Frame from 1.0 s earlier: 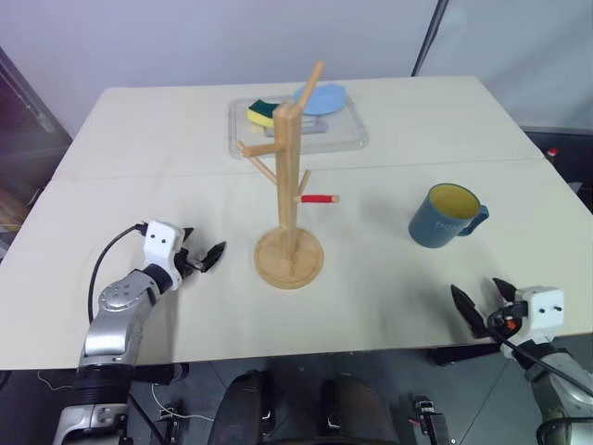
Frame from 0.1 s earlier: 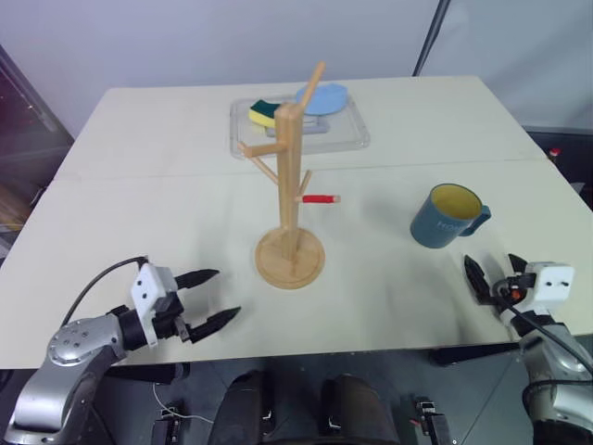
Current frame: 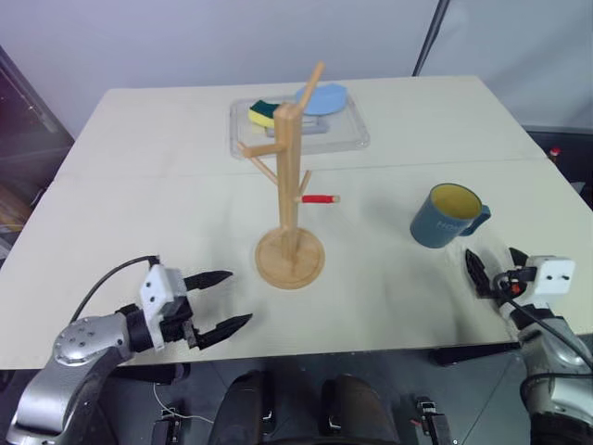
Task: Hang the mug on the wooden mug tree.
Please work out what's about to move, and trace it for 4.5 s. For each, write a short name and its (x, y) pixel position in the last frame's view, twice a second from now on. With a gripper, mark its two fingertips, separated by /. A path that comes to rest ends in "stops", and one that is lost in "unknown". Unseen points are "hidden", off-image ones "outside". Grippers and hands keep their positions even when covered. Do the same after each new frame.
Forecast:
blue mug with yellow interior: (447, 216) (446, 215) (443, 213) (438, 214) (438, 226) (392, 231) (347, 235) (317, 235) stops
left gripper: (233, 273)/(252, 314) (270, 271)/(290, 320) (273, 269)/(293, 316) (271, 269)/(292, 316) (271, 267)/(291, 314) (261, 258)/(282, 303) (249, 248)/(271, 291) (241, 241)/(265, 282) (237, 232)/(262, 271) (233, 223)/(259, 260)
right gripper: (466, 248)/(510, 248) (468, 232)/(512, 229) (461, 223)/(499, 216) (455, 220)/(473, 212) (461, 223)/(468, 219) (413, 210)/(417, 204) (364, 201)/(367, 193) (335, 196)/(338, 183) (349, 206)/(365, 177) (363, 217)/(393, 172)

